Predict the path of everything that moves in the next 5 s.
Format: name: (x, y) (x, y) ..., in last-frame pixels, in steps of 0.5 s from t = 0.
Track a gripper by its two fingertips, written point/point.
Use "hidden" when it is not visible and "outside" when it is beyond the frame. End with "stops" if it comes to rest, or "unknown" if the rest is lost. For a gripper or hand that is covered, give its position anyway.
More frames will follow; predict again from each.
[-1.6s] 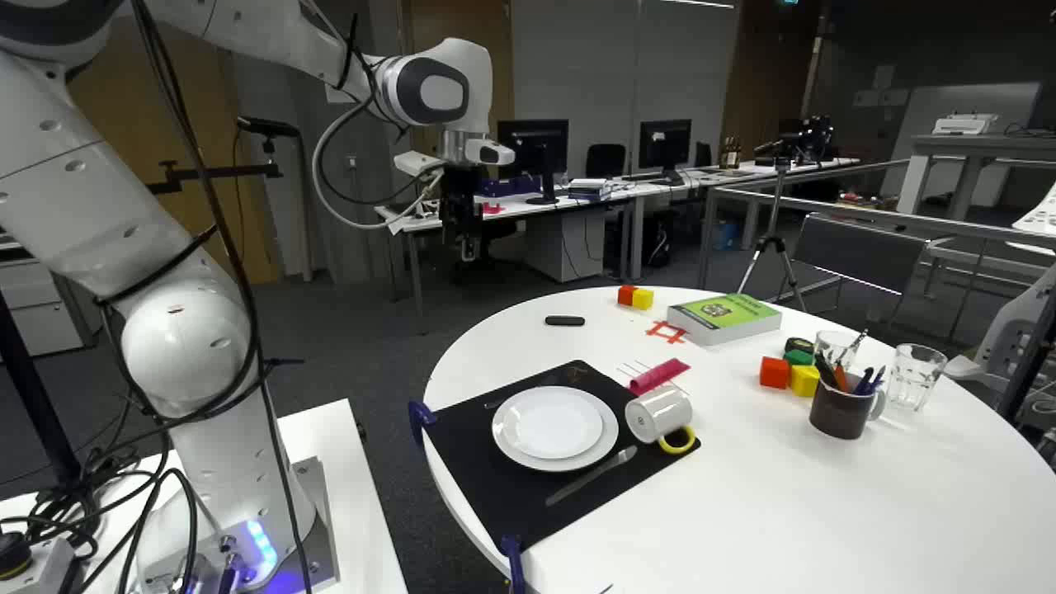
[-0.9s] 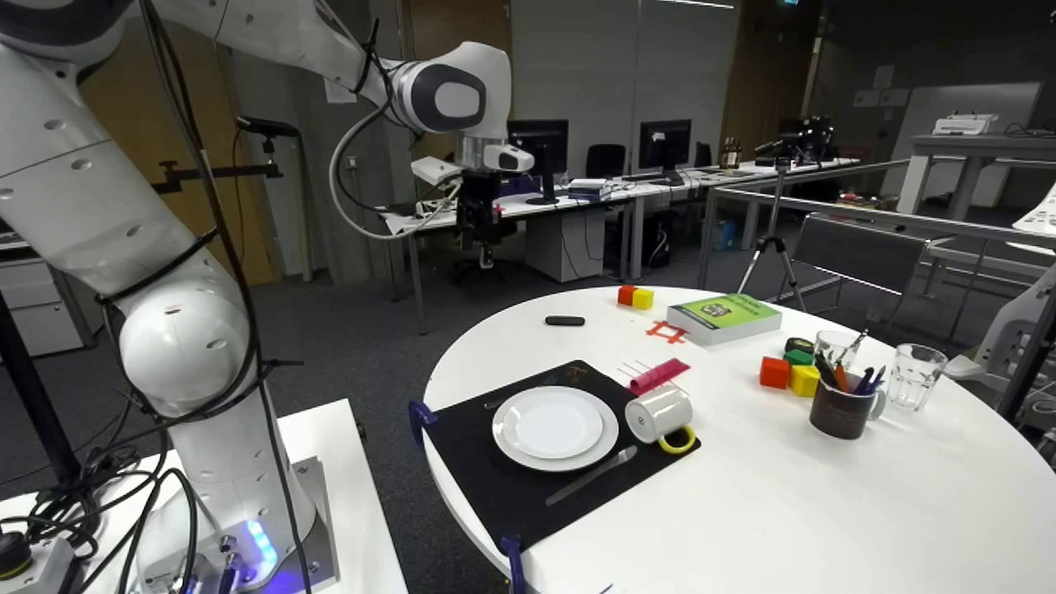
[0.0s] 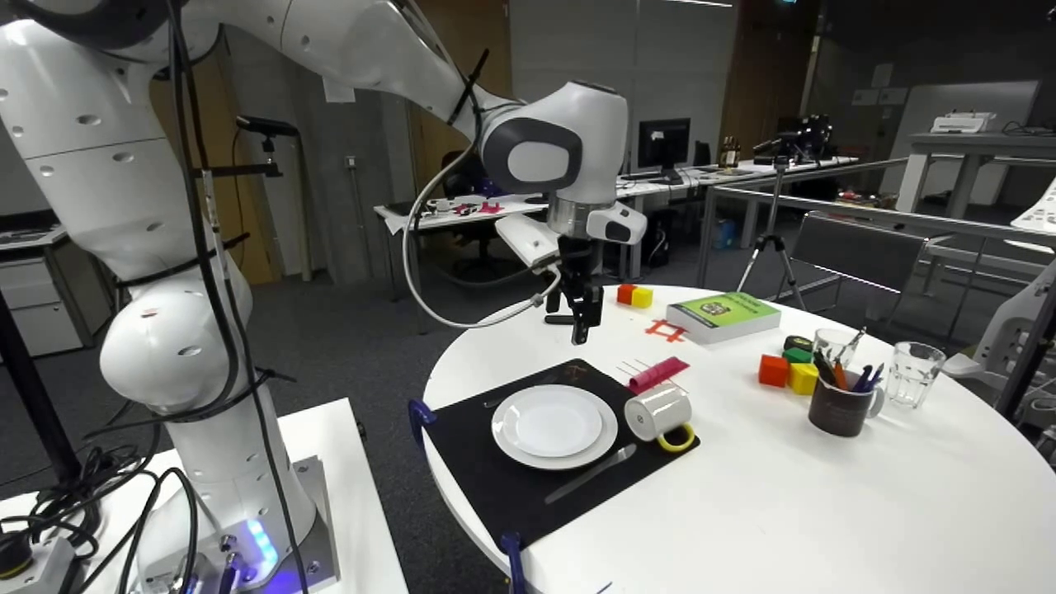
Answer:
gripper: (579, 345)/(554, 316) (578, 342)/(553, 313) (617, 357)/(592, 324) (671, 389)/(637, 355) (703, 413)/(664, 378) (698, 416)/(661, 381) (694, 432)/(658, 398) (713, 438)/(676, 404) (730, 447)/(690, 413) (730, 455)/(690, 422) (724, 463)/(685, 429)

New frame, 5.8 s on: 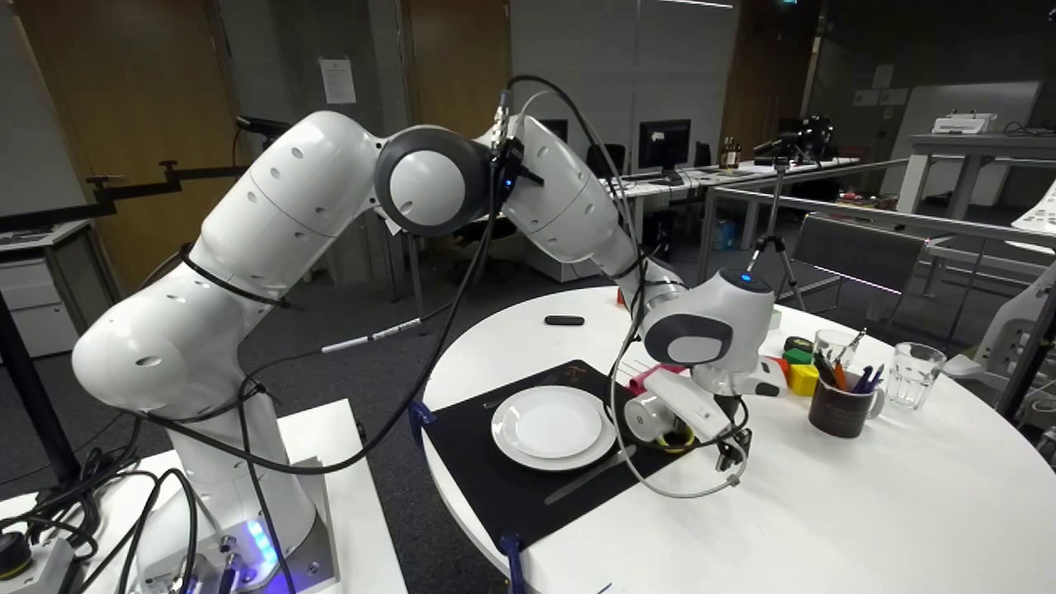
white mug with yellow handle: (660, 414) (658, 414) (657, 413) (655, 411) (650, 406) (645, 400) (640, 397) (637, 395) stops
gripper: (720, 468)/(680, 434) (717, 474)/(678, 440) (712, 471)/(673, 437) (709, 472)/(671, 437) (706, 462)/(667, 428) (697, 452)/(659, 419) (692, 441)/(655, 408) (685, 430)/(649, 398) (678, 427)/(643, 394) (671, 423)/(636, 391) (667, 421)/(635, 390)

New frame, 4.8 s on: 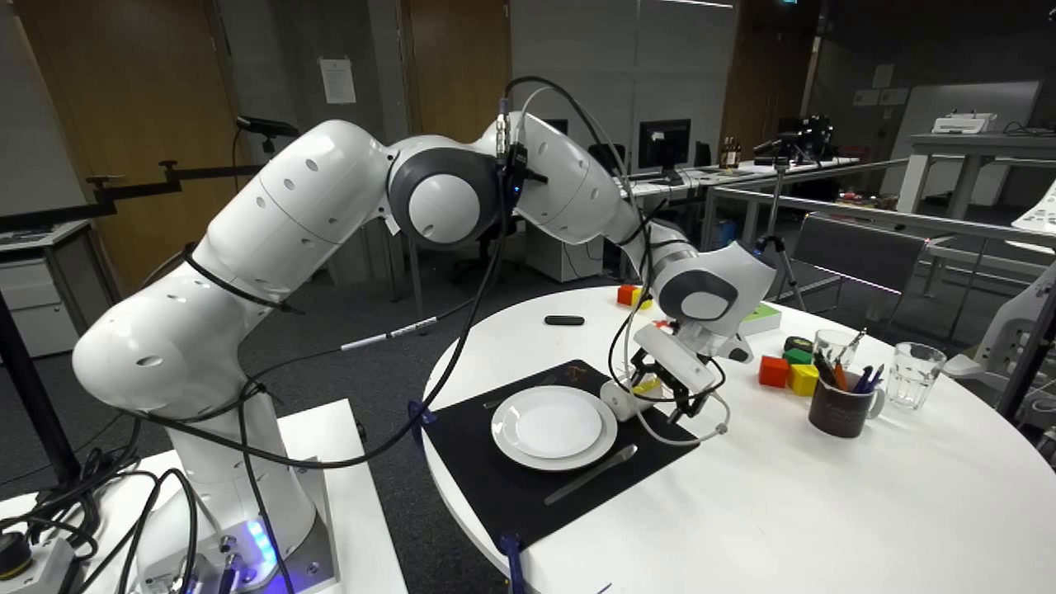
gripper: (668, 422)/(634, 389) (658, 417)/(638, 398) (647, 414)/(644, 411) (651, 416)/(643, 409) (666, 420)/(639, 394) (664, 416)/(635, 390) (659, 410)/(626, 379) (656, 406)/(623, 376) (653, 403)/(620, 374) (646, 398)/(618, 372) (648, 394)/(618, 367)

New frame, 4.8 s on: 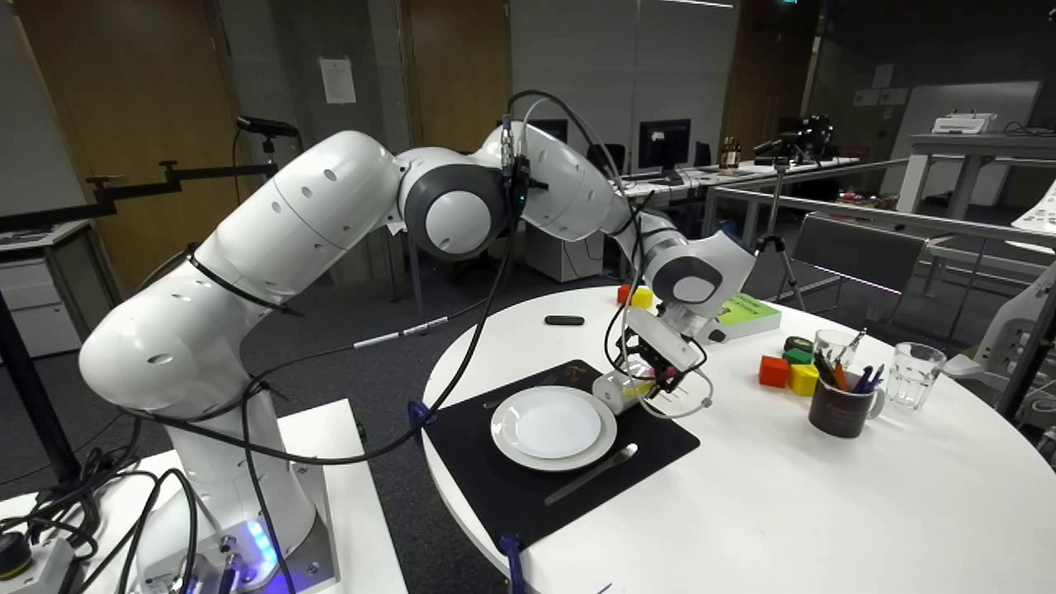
white mug with yellow handle: (624, 388) (621, 386) (620, 386) (615, 382) (614, 381) (619, 375) (630, 353) (613, 354) (596, 356) (584, 353) (577, 346)
gripper: (647, 398)/(617, 371) (649, 385)/(617, 356) (645, 379)/(615, 352) (631, 374)/(619, 363) (627, 372)/(621, 366) (631, 365)/(625, 359) (647, 337)/(640, 332) (643, 336)/(635, 331) (616, 342)/(607, 337) (604, 351)/(596, 346) (594, 342)/(585, 337)

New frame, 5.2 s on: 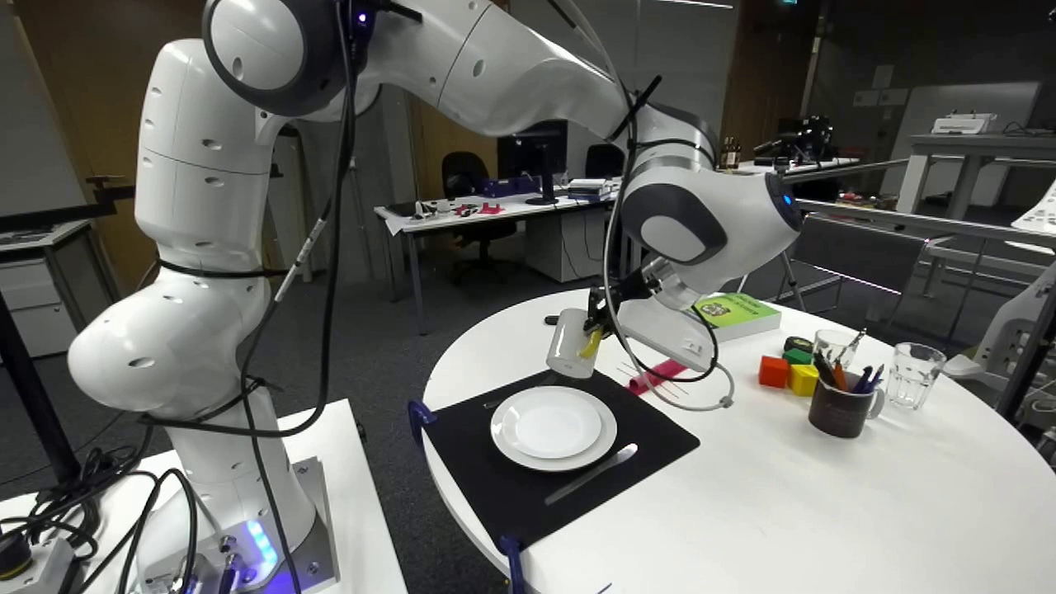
gripper: (595, 338)/(587, 334) (602, 334)/(593, 331) (601, 327)/(592, 326) (598, 332)/(589, 331) (598, 332)/(590, 331) (598, 332)/(590, 331) (597, 335)/(589, 334) (595, 351)/(587, 350) (601, 356)/(593, 354) stops

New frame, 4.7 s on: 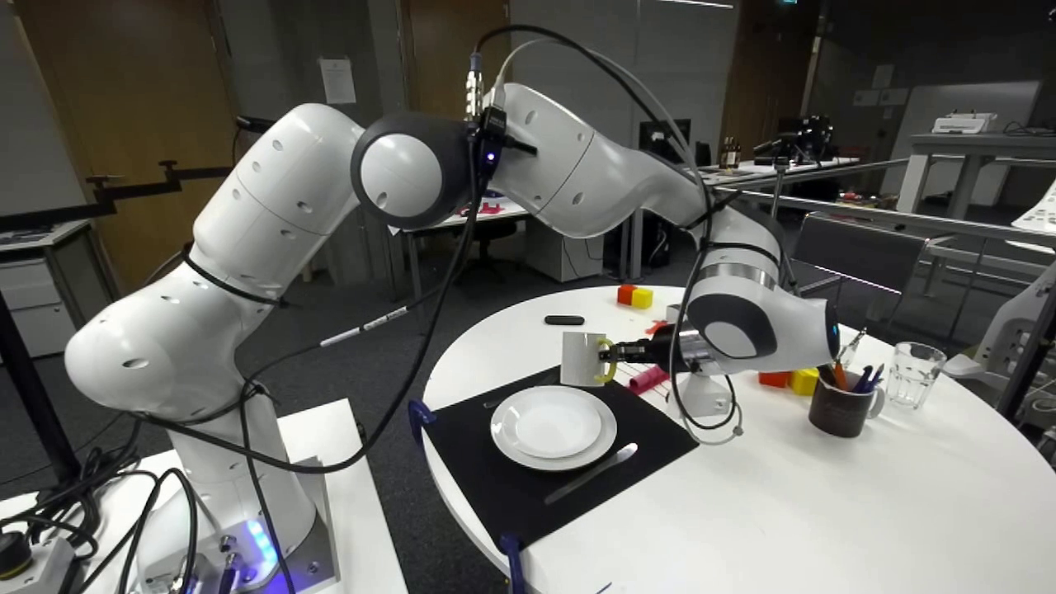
white mug with yellow handle: (584, 360) (568, 357) (552, 353) (534, 365) (553, 379) (557, 389) (558, 398) (555, 395) (549, 391) (545, 398) (542, 406)
gripper: (605, 361)/(599, 360) (603, 358)/(597, 359) (580, 356)/(574, 358) (559, 366)/(555, 369) (577, 378)/(573, 381) (581, 384)/(577, 388) (581, 397)/(577, 401) (578, 394)/(575, 399) (572, 388)/(569, 393) (568, 401)/(566, 406) (563, 410)/(561, 415)

